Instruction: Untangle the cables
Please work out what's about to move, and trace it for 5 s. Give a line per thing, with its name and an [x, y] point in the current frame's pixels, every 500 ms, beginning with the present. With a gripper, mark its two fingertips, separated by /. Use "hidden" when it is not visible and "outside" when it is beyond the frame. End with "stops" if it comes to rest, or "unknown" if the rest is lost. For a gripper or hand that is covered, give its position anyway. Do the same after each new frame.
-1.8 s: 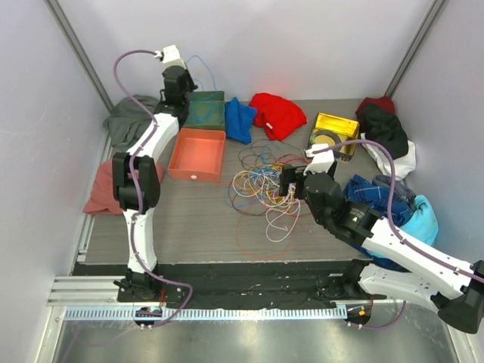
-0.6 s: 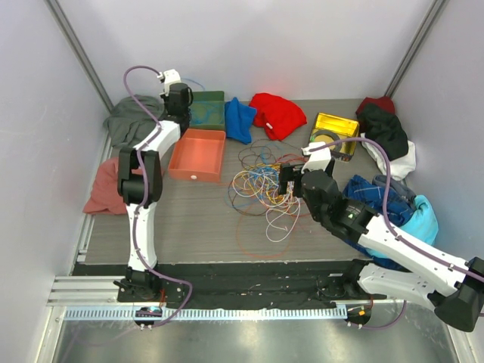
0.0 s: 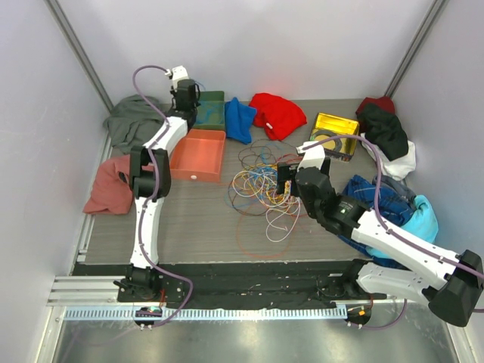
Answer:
robot's left gripper: [185, 99]/[190, 97] [168, 92]/[192, 83] [197, 103]/[226, 97] [159, 133]/[170, 116] [173, 122]/[177, 106] [171, 111]/[174, 99] [171, 127]/[176, 114] [170, 110]/[172, 104] [175, 109]/[176, 107] [202, 106]/[203, 106] [196, 107]/[207, 100]
robot's right gripper: [280, 175]/[309, 171] [279, 174]/[307, 171] [279, 179]/[306, 179] [282, 180]/[308, 180] [278, 184]/[305, 183] [276, 179]/[304, 177] [276, 177]/[303, 176] [278, 176]/[306, 175] stops

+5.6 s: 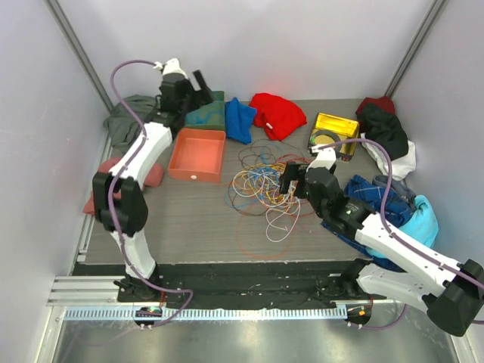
blue cable: [266, 157] [266, 157] [266, 157] [266, 157] [266, 157] [266, 157] [246, 155] [199, 164] [209, 200] [204, 217] [203, 223]
robot's left gripper: [189, 101]/[212, 92] [220, 143]/[244, 136] [236, 194]/[261, 195] [247, 166]/[268, 163] [258, 161]/[273, 159] [265, 160]/[265, 160] [234, 125]/[234, 125] [186, 149]/[186, 149] [192, 191]/[193, 191] [197, 209]/[198, 209] [196, 218]/[207, 216]
robot's right gripper: [282, 177]/[309, 177] [285, 177]/[311, 179] [289, 184]/[315, 186] [293, 183]/[320, 186] [295, 184]/[322, 186] [295, 185]/[322, 187] [294, 183]/[319, 186] [287, 186]/[309, 189] [285, 189]/[308, 192] [284, 193]/[307, 196] [286, 195]/[309, 198]

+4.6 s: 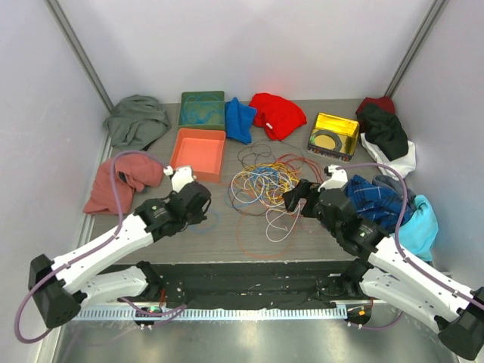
blue cable: [203, 220] [203, 224] [204, 225] [205, 226] [206, 227] [206, 228] hidden [201, 102] [201, 106] [200, 110] [199, 111]
robot's left gripper: [198, 211]/[199, 211] [195, 219]/[210, 216] [201, 227]/[219, 224] [206, 230]/[220, 228] [210, 229]/[213, 229] [213, 225]/[214, 225] [209, 159]/[209, 159] [199, 97]/[200, 97] [200, 86]/[201, 86] [195, 99]/[210, 88] [221, 141]/[247, 133]
robot's right gripper: [284, 194]/[307, 197] [286, 195]/[309, 198] [287, 198]/[310, 201] [288, 198]/[311, 201] [288, 198]/[311, 202] [288, 198]/[311, 202] [288, 198]/[311, 201] [289, 194]/[313, 197] [285, 193]/[311, 194] [284, 193]/[310, 194] [291, 186]/[316, 190]

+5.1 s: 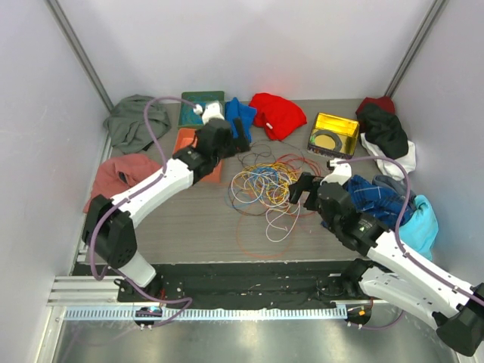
blue cable: [264, 175] [264, 175] [264, 175] [264, 175] [264, 175] [263, 175] [262, 175] [262, 175] [262, 175] [264, 172] [265, 163]
blue cable: [248, 193] [248, 193] [248, 193] [248, 193] [248, 193] [246, 193] [245, 193] [245, 193] [245, 193] [248, 191] [257, 188]
robot's left gripper: [222, 146]/[247, 140] [247, 178]/[271, 178] [263, 173]/[283, 172] [262, 170]/[279, 168] [263, 167]/[266, 166] [260, 157]/[260, 157] [250, 168]/[258, 167] [223, 176]/[245, 174] [221, 182]/[243, 180] [218, 183]/[240, 181] [217, 178]/[241, 174]
robot's right gripper: [291, 186]/[317, 190] [293, 190]/[318, 194] [295, 192]/[320, 196] [294, 194]/[320, 198] [295, 194]/[320, 198] [295, 193]/[320, 198] [288, 191]/[312, 195] [281, 172]/[292, 174] [281, 176]/[294, 178] [286, 171]/[286, 171] [273, 139]/[273, 139]

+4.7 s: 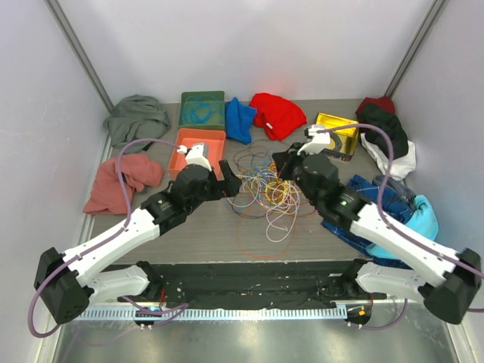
blue cable: [265, 171] [264, 157] [257, 144] [260, 147] [263, 146] [267, 144] [283, 133] [281, 140] [279, 147] [275, 152] [266, 156]
blue cable: [250, 191] [262, 186] [268, 193] [268, 210] [268, 219] [268, 219] [268, 220] [267, 224] [267, 227] stops
robot's left gripper: [215, 183]/[240, 180] [215, 170]/[238, 169] [209, 169]/[232, 170] [231, 187]/[249, 191] [242, 188]/[260, 193] [256, 188]/[260, 189] [241, 205]/[241, 205] [234, 219]/[235, 218] [218, 194]/[240, 192] [224, 171]/[248, 178] [236, 156]/[260, 170]
robot's right gripper: [277, 154]/[277, 154] [273, 134]/[273, 134] [282, 133]/[282, 133] [275, 140]/[275, 140] [281, 119]/[281, 119] [284, 120]/[284, 120] [314, 109]/[315, 109] [331, 106]/[331, 106] [305, 126]/[305, 126] [289, 137]/[289, 137] [279, 150]/[279, 150]

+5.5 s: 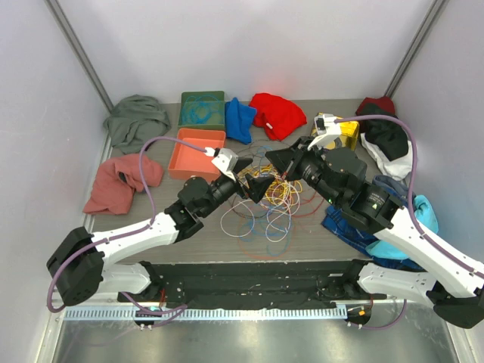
blue cable: [261, 158] [259, 159] [245, 139] [223, 109] [204, 90] [202, 108] stops
blue cable: [266, 228] [266, 228] [266, 228] [266, 228] [266, 228] [266, 228] [266, 228] [266, 228] [266, 228] [266, 227] [265, 214]
robot's left gripper: [252, 159]/[274, 176] [257, 160]/[271, 169] [251, 142]/[252, 142] [219, 96]/[220, 96] [210, 90]/[211, 90] [197, 93]/[216, 83] [219, 99]/[246, 96] [232, 192]/[257, 193] [245, 219]/[268, 221] [248, 224]/[268, 225] [254, 225]/[258, 225]
robot's right gripper: [269, 153]/[269, 153] [265, 152]/[266, 152] [266, 151]/[286, 149] [276, 162]/[300, 161] [272, 165]/[297, 163] [274, 163]/[300, 161] [277, 176]/[302, 176] [287, 180]/[310, 183] [286, 187]/[309, 190] stops

